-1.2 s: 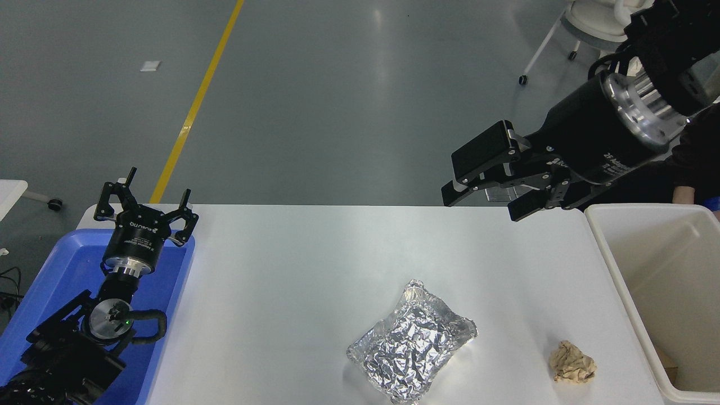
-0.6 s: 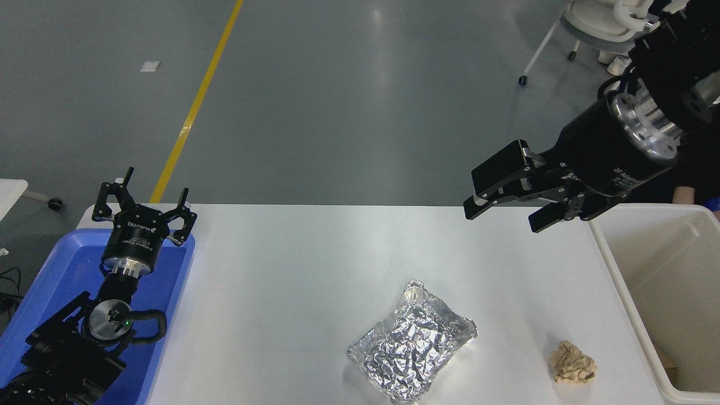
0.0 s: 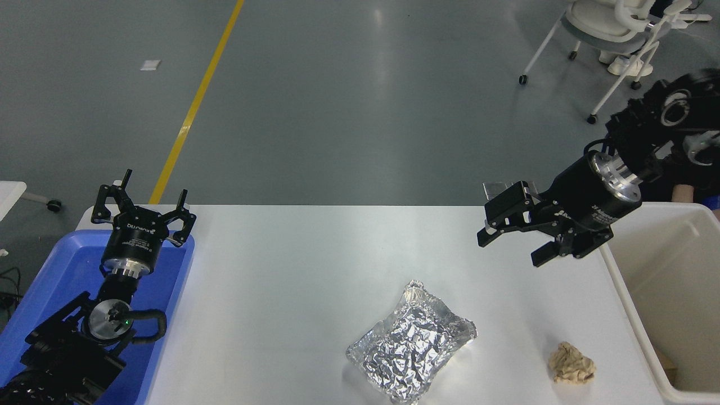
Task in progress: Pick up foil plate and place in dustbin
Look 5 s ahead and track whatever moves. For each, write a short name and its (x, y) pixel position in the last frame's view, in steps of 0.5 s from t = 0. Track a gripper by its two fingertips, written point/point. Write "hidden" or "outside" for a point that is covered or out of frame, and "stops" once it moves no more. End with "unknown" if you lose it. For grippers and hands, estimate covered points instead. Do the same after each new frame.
crinkled silver foil plate: (412, 342) (412, 342) (412, 342) (412, 342) (412, 342) (411, 342) (412, 345) (421, 350) (452, 309) (498, 246) (583, 203)
robot's right gripper: (488, 243)/(539, 260) (462, 281)/(504, 305) (456, 321)/(495, 347) (468, 338)/(508, 364) (453, 340)/(493, 364) (446, 350)/(481, 370) (458, 368)/(464, 371) (460, 374)/(460, 374) (485, 301)/(485, 301) (544, 209)/(544, 209) (609, 168)/(609, 168)

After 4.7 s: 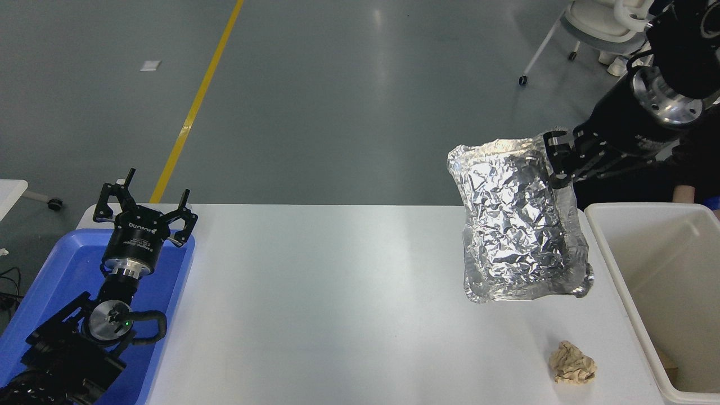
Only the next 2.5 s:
crinkled silver foil plate: (521, 220) (640, 188) (683, 226) (704, 270) hidden hidden
robot's right gripper: (564, 184)/(564, 184) (702, 147)/(702, 147) outside outside (713, 266)/outside (616, 210)/(671, 220)

